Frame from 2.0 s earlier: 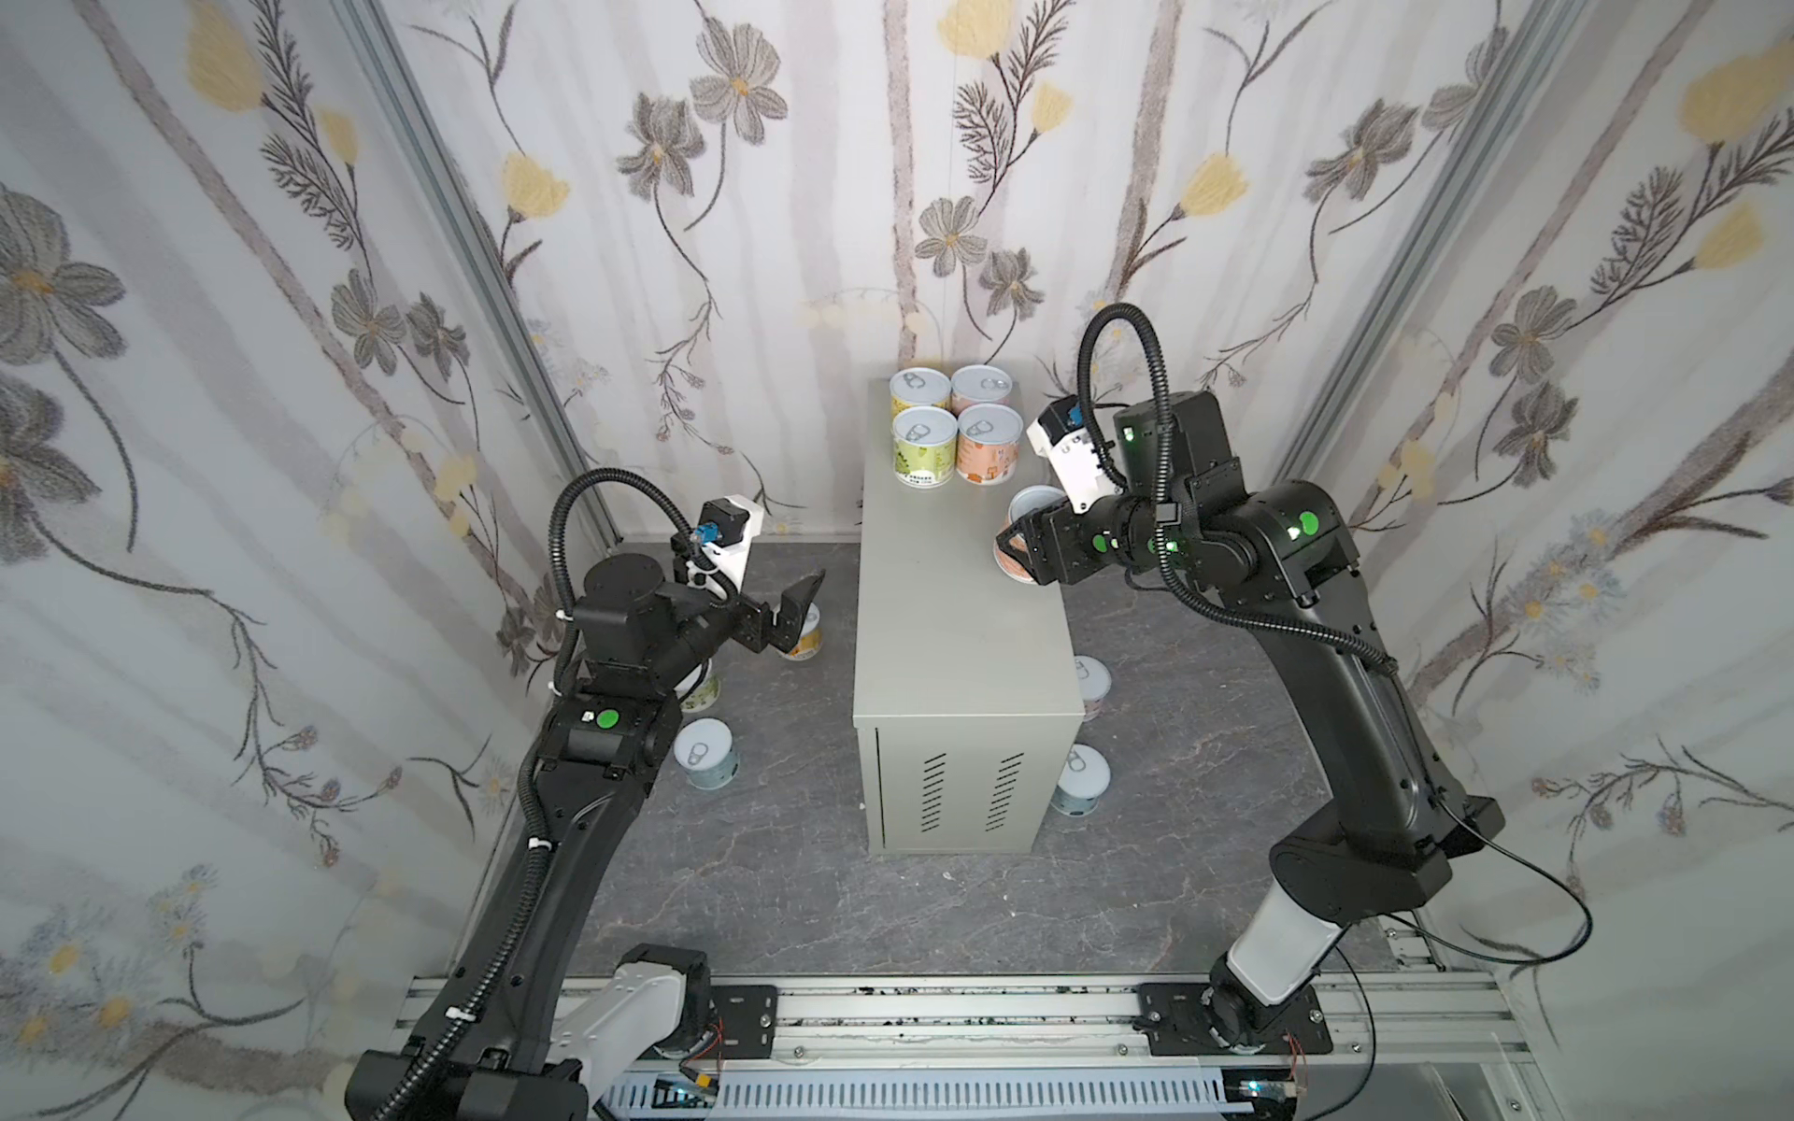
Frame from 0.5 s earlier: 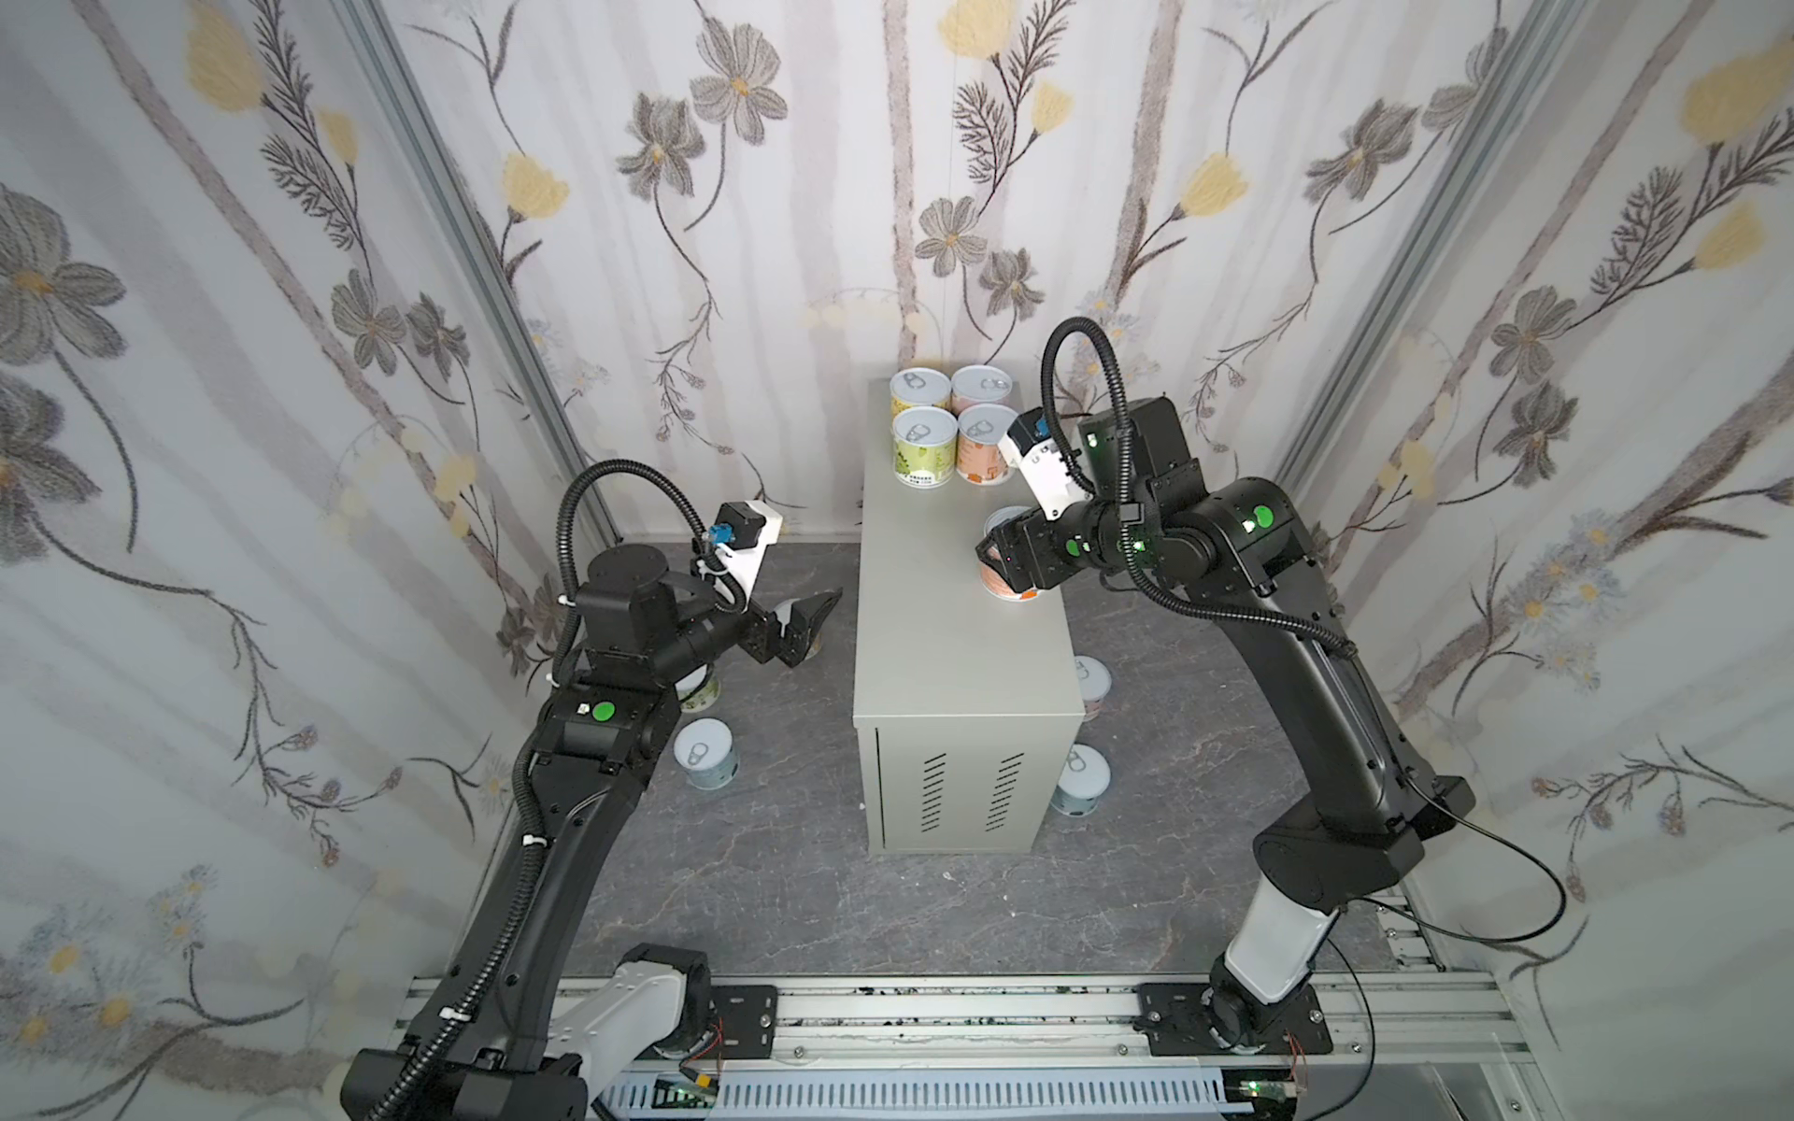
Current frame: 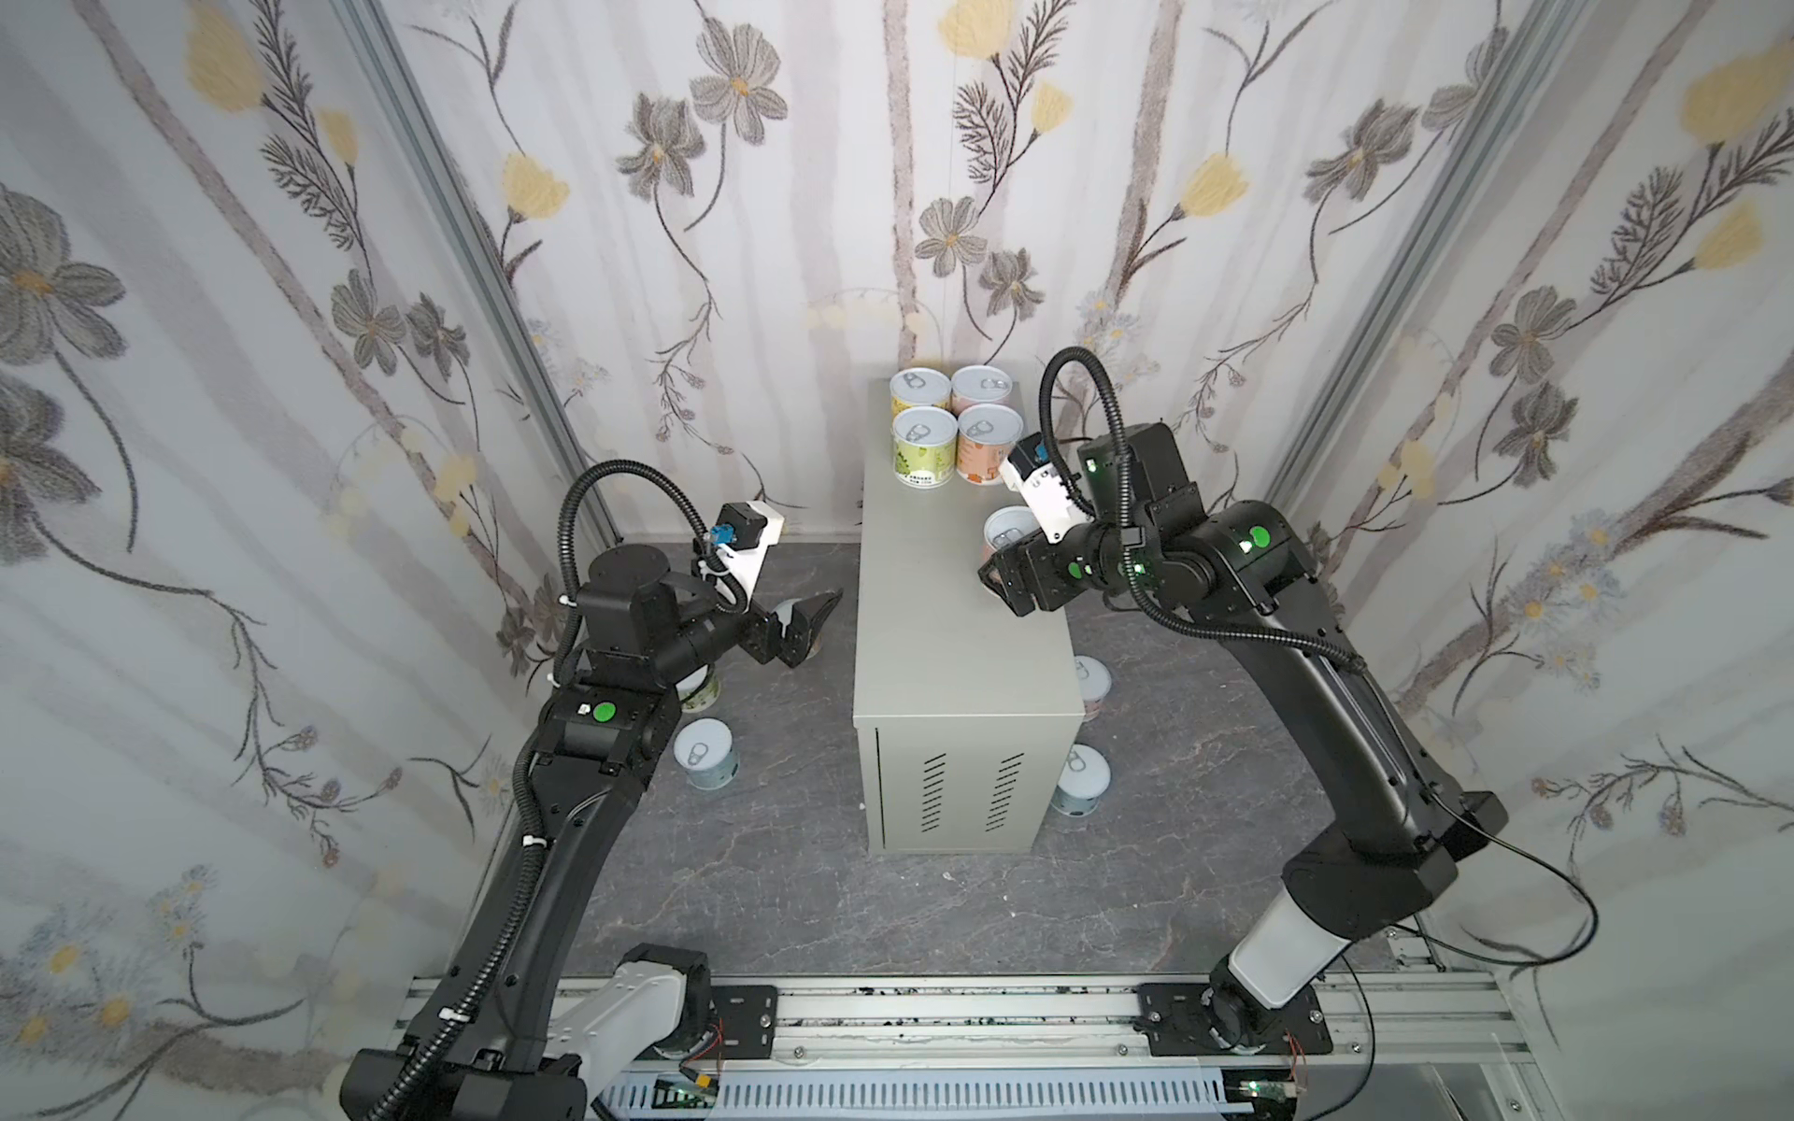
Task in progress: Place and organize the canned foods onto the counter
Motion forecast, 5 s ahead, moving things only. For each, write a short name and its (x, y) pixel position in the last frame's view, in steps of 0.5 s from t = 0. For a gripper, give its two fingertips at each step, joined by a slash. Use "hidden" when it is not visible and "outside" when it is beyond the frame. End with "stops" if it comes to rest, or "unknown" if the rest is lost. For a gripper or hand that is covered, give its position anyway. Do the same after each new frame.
salmon pink can: (1018, 552) (1020, 552) (1018, 551) (1011, 543) (1004, 529) (1006, 518) (1004, 510) (1004, 504) stops
robot's right gripper: (984, 575)/(1044, 541) (1005, 601)/(1066, 567) (998, 591)/(1054, 560) (987, 574)/(1037, 548) (991, 561)/(1040, 542) (990, 548)/(1040, 531) (989, 538)/(1038, 522) (991, 529)/(1039, 513) stops

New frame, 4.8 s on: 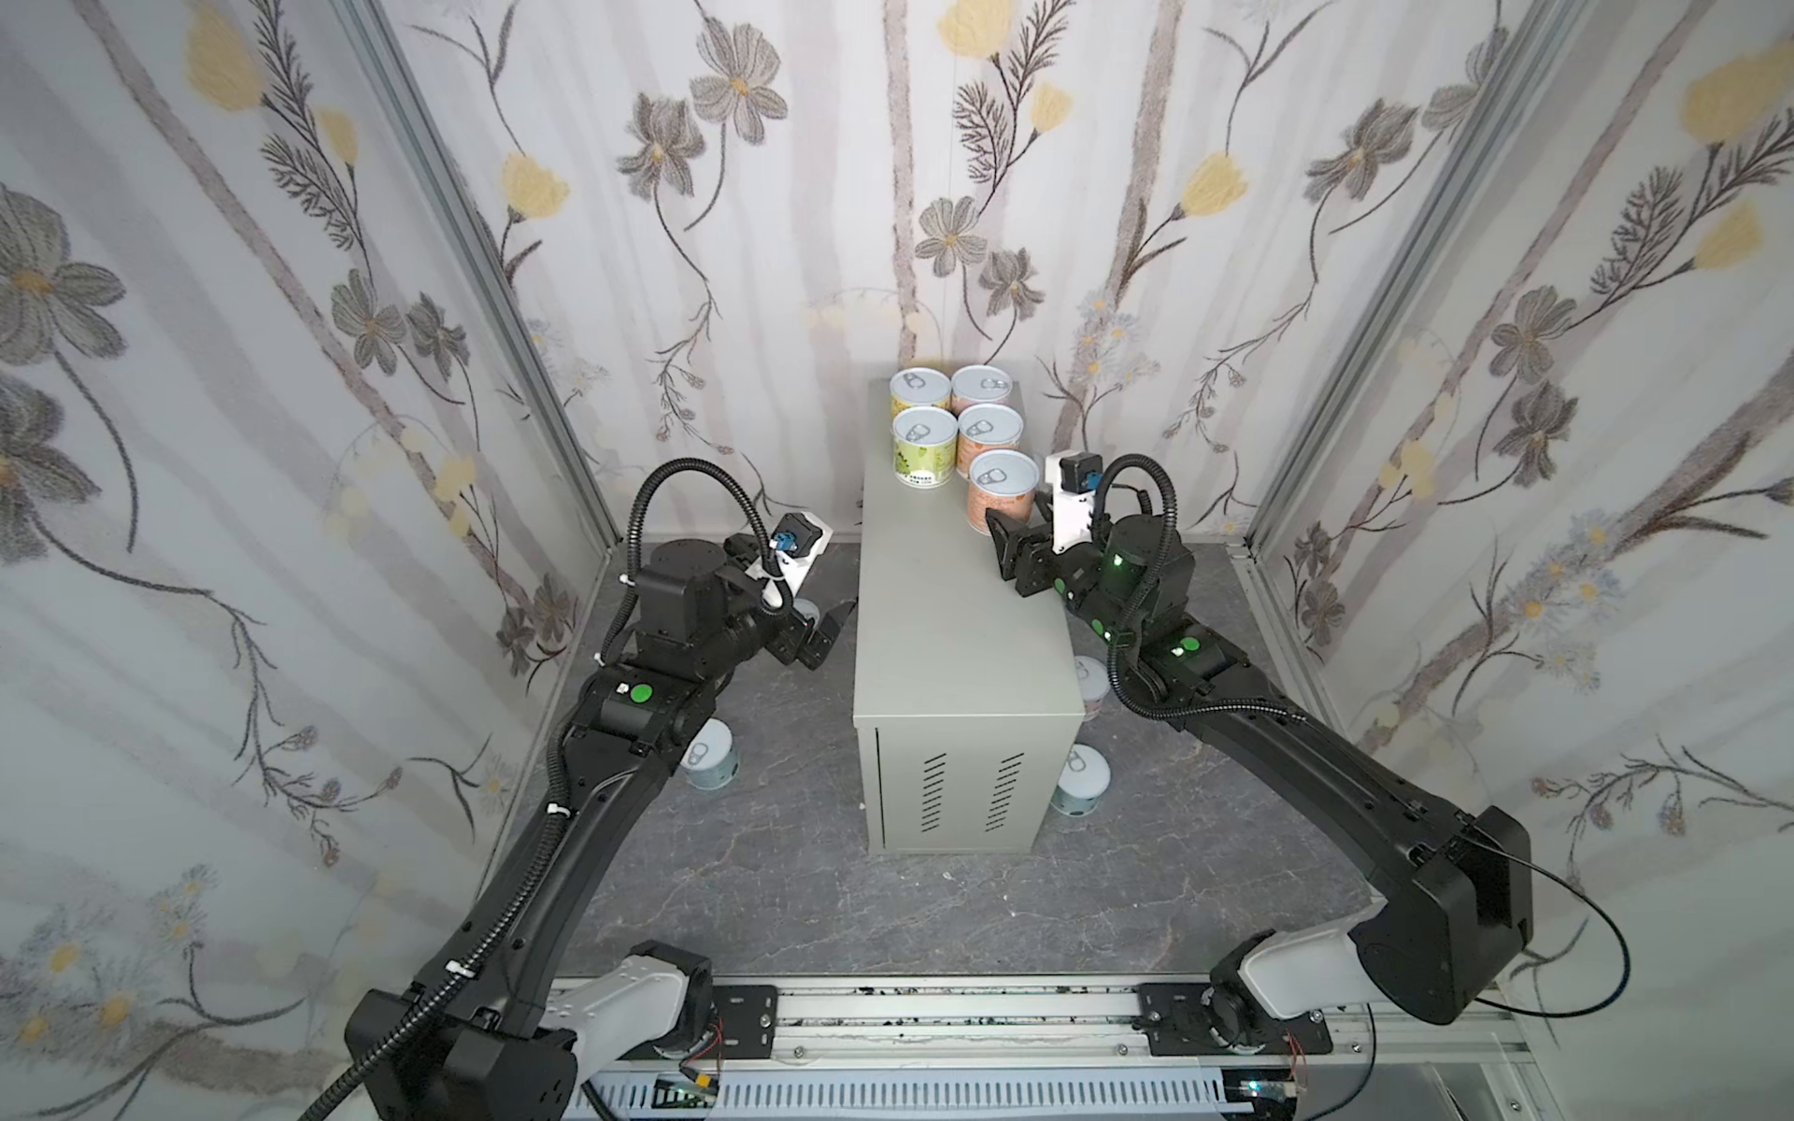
robot's left gripper: (790, 546)/(856, 601) (791, 548)/(856, 602) (790, 549)/(856, 604) (749, 549)/(821, 588) (739, 564)/(808, 578) (749, 597)/(811, 596) (759, 614)/(819, 612) (766, 609)/(826, 609) stops
robot's right gripper: (986, 516)/(1033, 501) (984, 515)/(1031, 500) (983, 516)/(1033, 500) (979, 531)/(1048, 505) (1023, 570)/(1096, 543) (1074, 582)/(1153, 561) (1124, 560)/(1211, 547) stops

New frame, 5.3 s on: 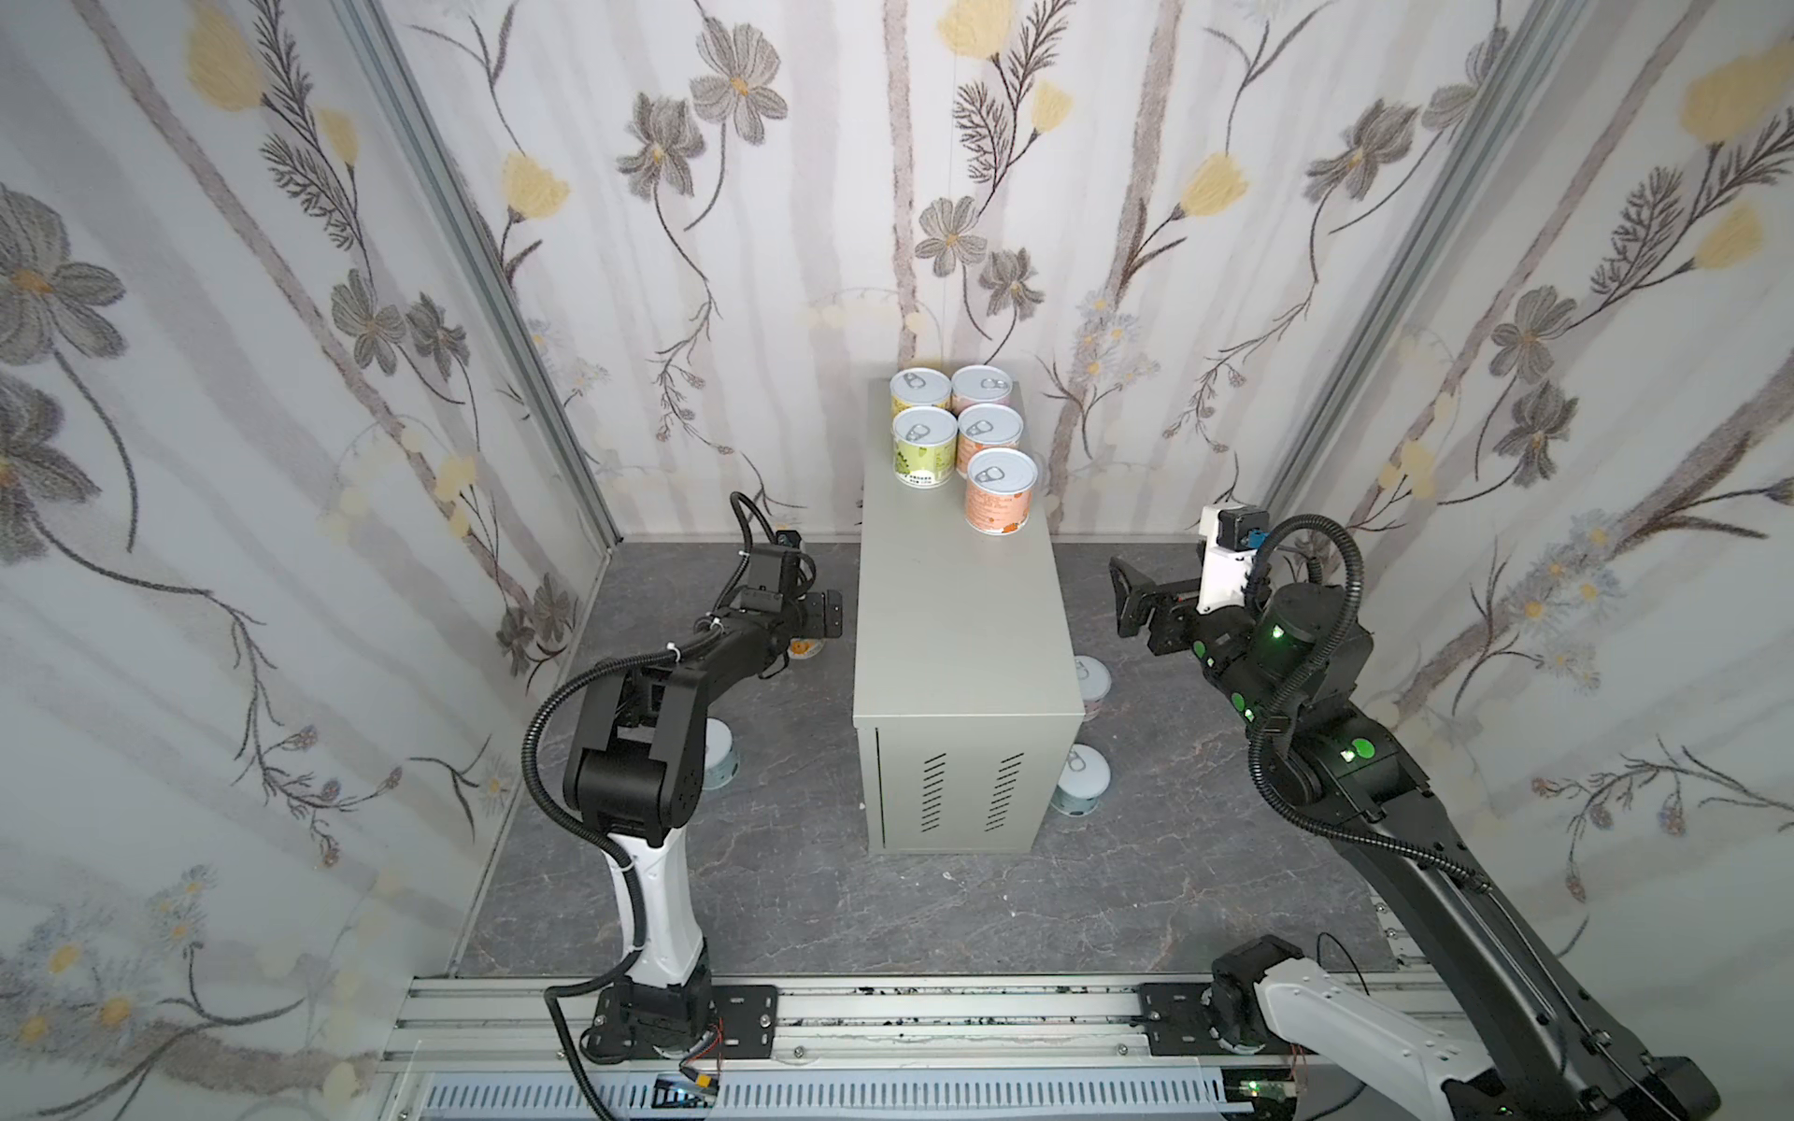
yellow-orange can: (799, 628) (799, 628) (798, 628) (796, 628) hidden (785, 577) (778, 547) (801, 520) (850, 527) (903, 546) (905, 544)
robot's left gripper: (775, 605)/(835, 606) (768, 611)/(829, 612) (769, 623)/(829, 623) (775, 629)/(826, 630) (778, 638)/(820, 639) (761, 599)/(808, 603) (754, 545)/(807, 552) (775, 524)/(827, 539) (847, 527)/(893, 558) (881, 548)/(926, 582) (884, 546)/(928, 580)
robot's right gripper: (1113, 560)/(1197, 546) (1110, 562)/(1193, 547) (1105, 564)/(1186, 548) (1108, 567)/(1190, 552) (1107, 567)/(1189, 549) (1098, 537)/(1180, 508) (1065, 540)/(1137, 492) (1039, 544)/(1105, 491) (1017, 551)/(1081, 497) (1020, 558)/(1086, 505) (1022, 568)/(1087, 515)

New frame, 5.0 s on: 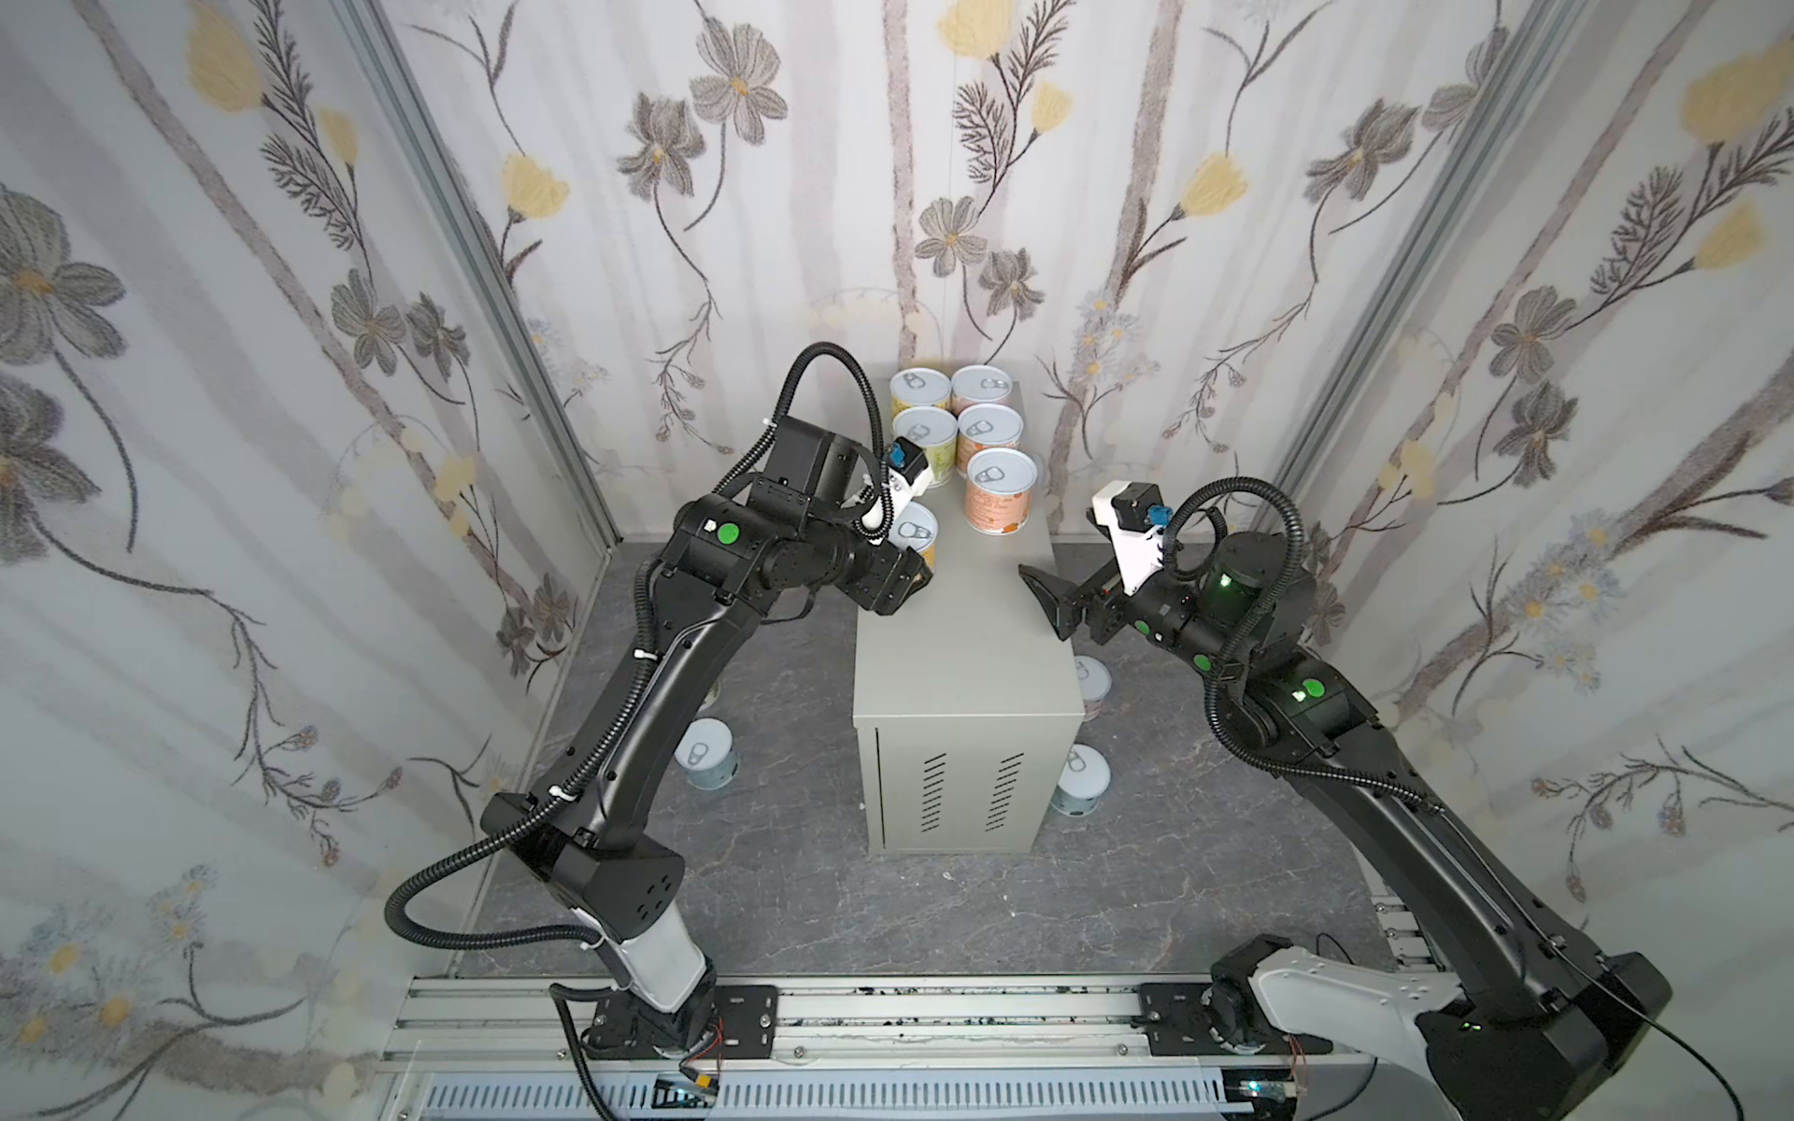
yellow-orange can: (905, 544) (905, 544) (904, 544) (904, 544) (903, 544) (905, 538) (907, 532) (915, 522) (923, 511) (928, 501) (931, 496)
robot's left gripper: (884, 546)/(928, 580) (882, 539)/(936, 579) (867, 532)/(931, 582) (816, 570)/(890, 624) (821, 546)/(897, 593) (844, 538)/(904, 572) (865, 529)/(915, 558) (880, 519)/(924, 545) (884, 510)/(927, 535) (888, 502)/(932, 526) (891, 496)/(934, 519)
robot's right gripper: (1022, 568)/(1087, 515) (1023, 568)/(1088, 515) (1022, 570)/(1087, 517) (1028, 573)/(1096, 526) (1014, 560)/(1084, 517) (1000, 549)/(1070, 507) (994, 546)/(1064, 506) stops

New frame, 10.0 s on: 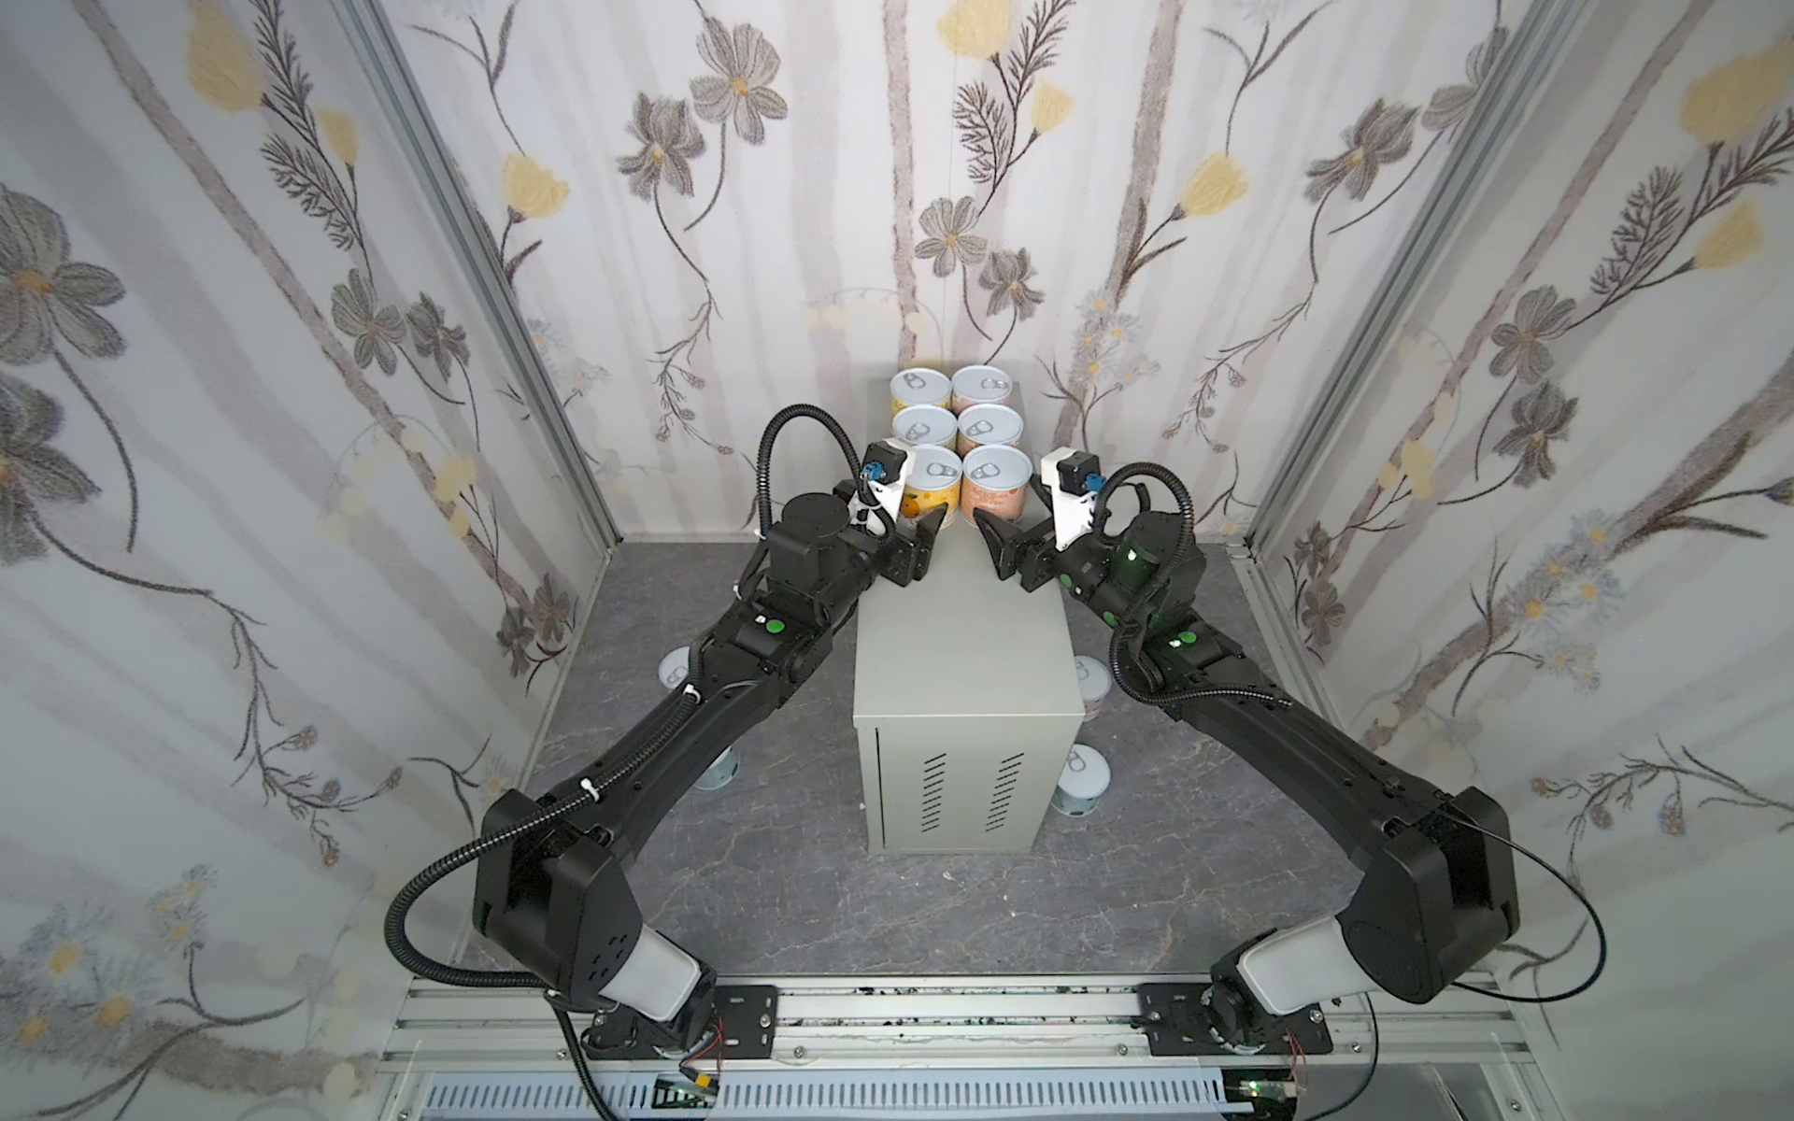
robot's left gripper: (889, 483)/(942, 509) (884, 481)/(941, 510) (868, 484)/(933, 518) (828, 451)/(913, 492) (795, 462)/(886, 503) (773, 479)/(865, 517) (770, 487)/(861, 526) (771, 499)/(861, 536) stops
robot's right gripper: (977, 513)/(1031, 481) (983, 527)/(1046, 490) (1049, 555)/(1124, 528) (1116, 671)/(1188, 678) (1069, 780)/(1132, 789) (1050, 791)/(1113, 794) (1049, 785)/(1109, 784) (1045, 783)/(1096, 779) (1049, 770)/(1094, 767) (1040, 770)/(1105, 766) (1035, 758)/(1098, 755)

